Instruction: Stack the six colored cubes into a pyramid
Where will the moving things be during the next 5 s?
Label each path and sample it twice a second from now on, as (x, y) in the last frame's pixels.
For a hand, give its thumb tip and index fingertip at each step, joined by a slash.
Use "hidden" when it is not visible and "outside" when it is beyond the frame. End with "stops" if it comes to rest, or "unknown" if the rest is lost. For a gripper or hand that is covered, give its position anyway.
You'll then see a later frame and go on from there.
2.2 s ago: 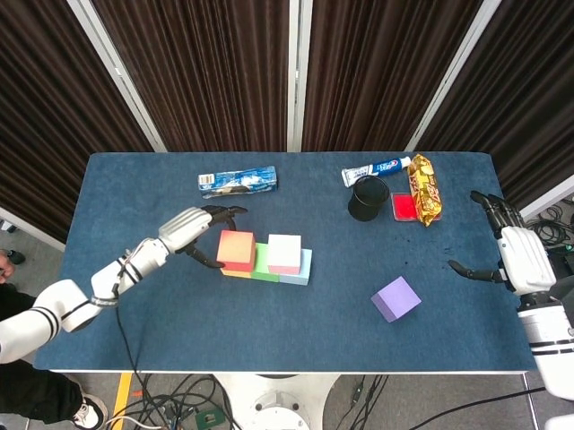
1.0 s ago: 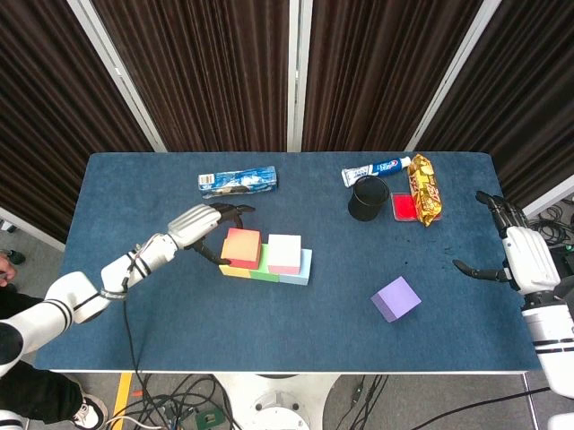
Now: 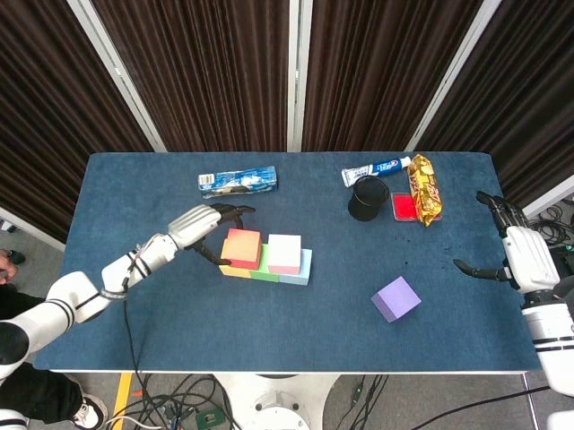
left robot hand: (231, 262)/(255, 211) (229, 263)/(253, 211) (229, 260)/(253, 211) (228, 261)/(252, 212) (226, 262)/(251, 212) (221, 262)/(246, 210) (164, 261)/(173, 204) (69, 280)/(41, 219) (56, 304)/(28, 245) (55, 310)/(29, 250) (54, 311)/(29, 251)
right robot hand: (454, 261)/(477, 193) (453, 261)/(476, 193) (452, 260)/(474, 193) (452, 260)/(475, 193) (452, 260)/(476, 192) (451, 259)/(474, 191) (420, 253)/(432, 184) (338, 244)/(332, 177) (281, 258)/(268, 195) (262, 264)/(249, 202) (251, 266)/(238, 206)

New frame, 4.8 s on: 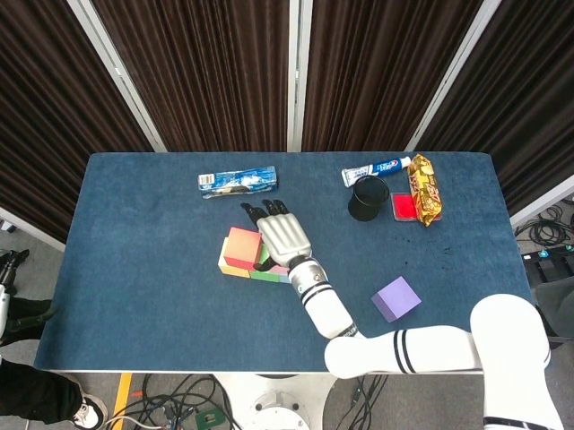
left robot hand: (54, 311)/(29, 251) (54, 311)/(29, 252) (56, 313)/(31, 254) (58, 313)/(33, 255) (60, 312)/(35, 254) (61, 311)/(37, 254) (62, 311)/(38, 254) (63, 311)/(40, 254) (64, 309)/(42, 252) (68, 309)/(47, 250) (70, 308)/(50, 249)
right robot hand: (255, 265)/(241, 204) (247, 268)/(234, 208) (244, 265)/(233, 205) (243, 263)/(229, 204) (245, 263)/(230, 204) (248, 263)/(231, 205) (247, 264)/(231, 206) (247, 266)/(230, 210) (246, 268)/(227, 211) (272, 268)/(251, 208) (290, 271)/(269, 213)

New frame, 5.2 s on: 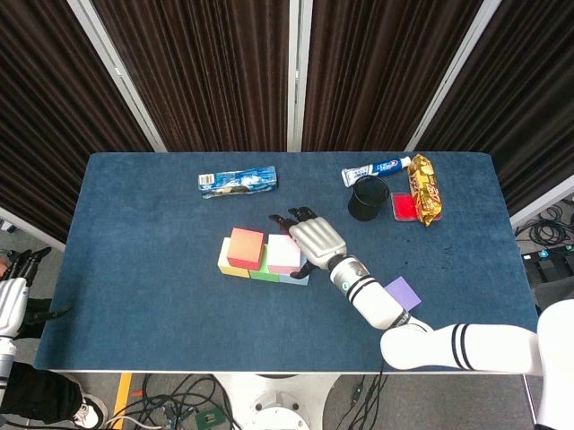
right robot hand: (291, 275)/(269, 217) (283, 271)/(264, 213) (282, 270)/(264, 211) (278, 270)/(262, 211) (277, 270)/(260, 211) (275, 270)/(259, 211) (276, 272)/(258, 214) (301, 271)/(281, 208) (364, 281)/(340, 219) (433, 307)/(402, 251) (417, 315)/(382, 267)

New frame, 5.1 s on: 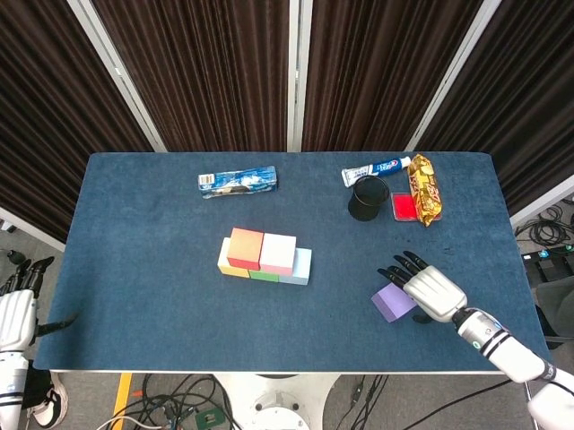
purple cube: (396, 299) (390, 288) (363, 258) (313, 240) (281, 237) (267, 233) (264, 236) (262, 239) stops
left robot hand: (77, 315)/(54, 258) (76, 314)/(53, 257) (71, 315)/(45, 258) (62, 318)/(33, 261) (59, 321)/(29, 264) (55, 323)/(25, 268) (55, 325)/(25, 269) stops
right robot hand: (413, 317)/(378, 270) (398, 304)/(371, 247) (370, 277)/(353, 206) (315, 259)/(302, 185) (281, 256)/(271, 184) (264, 251)/(257, 180) (260, 253)/(254, 183) (257, 256)/(253, 186) stops

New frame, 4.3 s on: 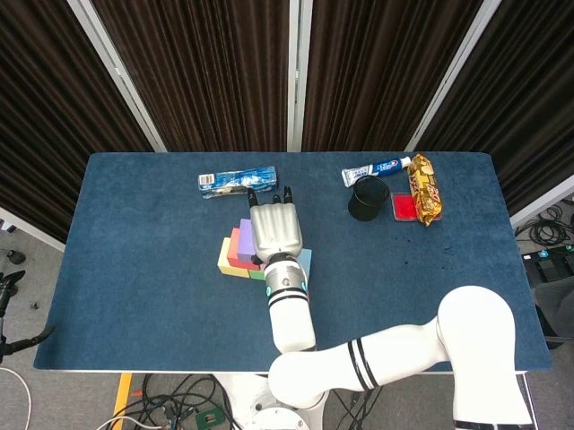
left robot hand: (54, 327)/(24, 271) (53, 328)/(24, 272) (54, 329)/(25, 273) (53, 330)/(25, 273) (53, 330)/(24, 274) (53, 330)/(24, 274) (52, 330)/(24, 274) (51, 330)/(24, 274) (53, 328)/(27, 271) (61, 320)/(35, 262) (64, 311)/(36, 253)
right robot hand: (252, 258)/(249, 189) (253, 257)/(253, 187) (254, 256)/(255, 186) (253, 256)/(253, 188) (251, 256)/(254, 188) (251, 254)/(254, 187) (250, 256)/(252, 191) (252, 259)/(251, 194) (270, 263)/(269, 195) (344, 256)/(348, 182) (432, 259)/(439, 183)

